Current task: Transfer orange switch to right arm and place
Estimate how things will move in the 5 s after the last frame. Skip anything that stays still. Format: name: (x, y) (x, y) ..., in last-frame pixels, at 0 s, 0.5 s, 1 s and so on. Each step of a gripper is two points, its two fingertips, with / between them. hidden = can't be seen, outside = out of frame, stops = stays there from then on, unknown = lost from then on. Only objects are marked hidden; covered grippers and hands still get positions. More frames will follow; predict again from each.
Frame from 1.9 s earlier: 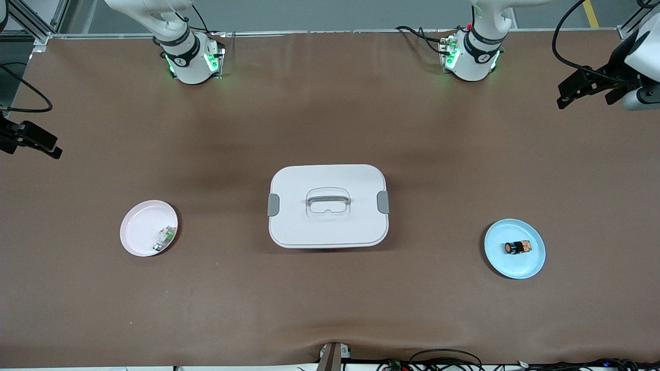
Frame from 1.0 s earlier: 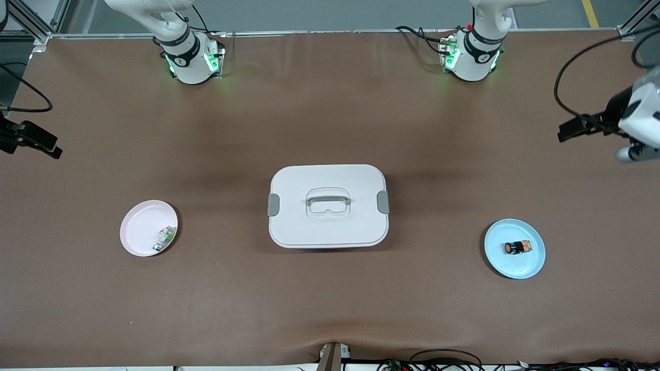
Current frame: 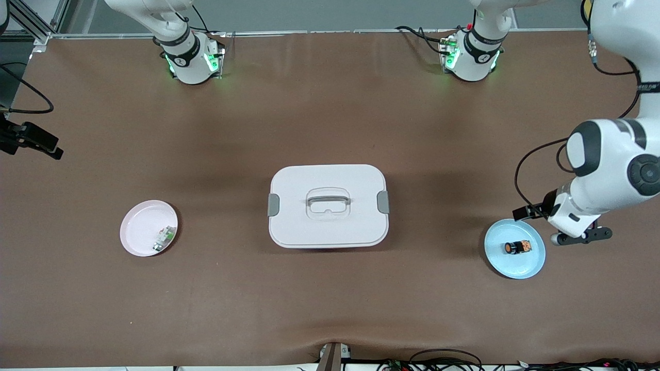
orange and black switch: (518, 247) (518, 247) (518, 247) (518, 247) (518, 247) (518, 247) (506, 236) (479, 223) (431, 208) (376, 194) (338, 189)
robot's left gripper: (517, 219)/(547, 214) (514, 240)/(543, 236) (509, 251)/(536, 247) (509, 252)/(537, 248) (510, 251)/(530, 249) (509, 251)/(529, 248) (500, 242)/(521, 238) (476, 230)/(494, 223) (426, 216)/(444, 204) (367, 202)/(384, 186) (325, 195)/(342, 179)
robot's right gripper: (18, 151)/(60, 156) (25, 155)/(66, 159) (30, 157)/(71, 160) (29, 157)/(70, 160) (29, 157)/(70, 160) (28, 157)/(70, 160) (35, 160)/(76, 163) (59, 166)/(99, 167) (115, 170)/(147, 170) (164, 169)/(191, 169) (204, 175)/(225, 177)

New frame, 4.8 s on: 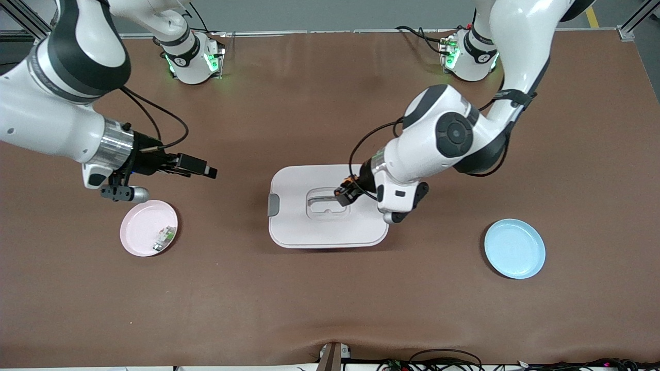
orange and black switch: (343, 191) (326, 184) (309, 178) (304, 173) stops
robot's left gripper: (338, 198)/(354, 182) (314, 194)/(327, 174) (306, 190)/(315, 168) (302, 187)/(310, 164) stops
robot's right gripper: (193, 173)/(216, 174) (227, 172)/(246, 173) (256, 171)/(274, 170) (267, 167)/(286, 167) (280, 166)/(299, 166) (288, 164)/(307, 165) (293, 163)/(313, 164) (300, 163)/(319, 164) (309, 166)/(320, 166) stops

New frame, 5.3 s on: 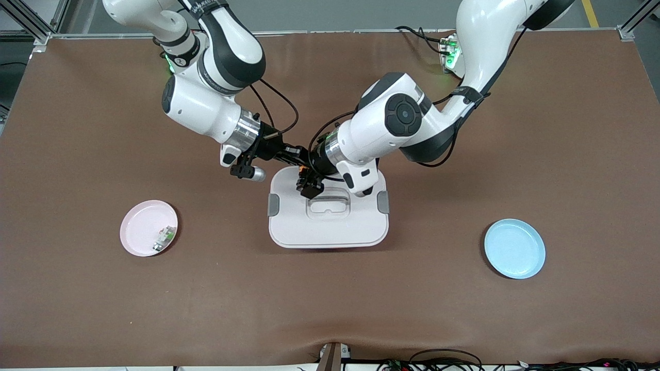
orange and black switch: (304, 175) (302, 178) (287, 184) (221, 190) (162, 197) (136, 205) (124, 215) (124, 218) (127, 223) (133, 225) (139, 225)
robot's left gripper: (299, 188)/(309, 157) (308, 186)/(318, 155) (347, 186)/(362, 156) (434, 198)/(460, 173) (529, 201)/(561, 183) (575, 180)/(613, 166) (597, 158)/(642, 147) (589, 141)/(633, 130) (589, 133)/(632, 123) (588, 132)/(631, 122) (573, 128)/(618, 121)
robot's right gripper: (312, 167)/(320, 167) (310, 169)/(318, 169) (295, 175)/(304, 174) (221, 180)/(231, 176) (151, 193)/(162, 186) (125, 204)/(136, 195) (112, 219)/(121, 208) (112, 224)/(119, 214) (116, 229)/(122, 219) (124, 231)/(129, 220) (131, 230)/(135, 220)

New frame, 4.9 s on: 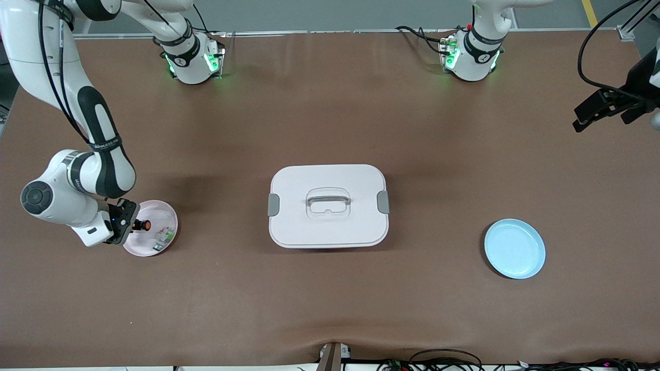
robot's left gripper: (577, 129)/(621, 121) (562, 125)/(607, 119) (562, 124)/(607, 118) (562, 124)/(606, 118) (559, 124)/(603, 118) stops
robot's right gripper: (130, 230)/(134, 220) (134, 230)/(138, 220) (135, 231)/(139, 222) (135, 233)/(139, 222) (127, 241)/(138, 217) (125, 241)/(136, 215) (119, 233)/(134, 209) (117, 218)/(141, 203) (112, 208)/(140, 207) (101, 209)/(130, 212) (79, 191)/(111, 193)

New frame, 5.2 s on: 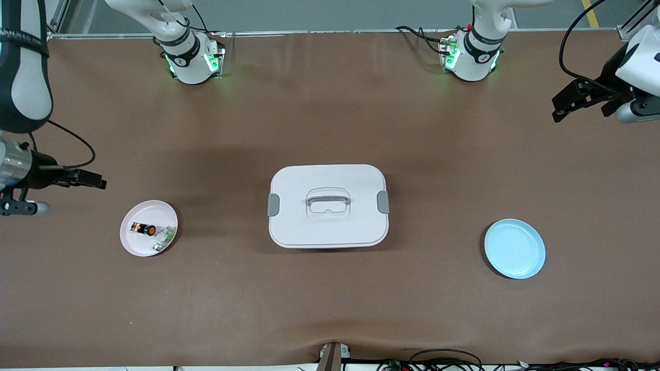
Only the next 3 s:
robot's right gripper: (71, 183)/(104, 185) (61, 165)/(95, 166) (56, 157)/(91, 159) (32, 149)/(71, 150) (7, 138)/(50, 140) (3, 119)/(46, 121) (11, 118)/(54, 119)

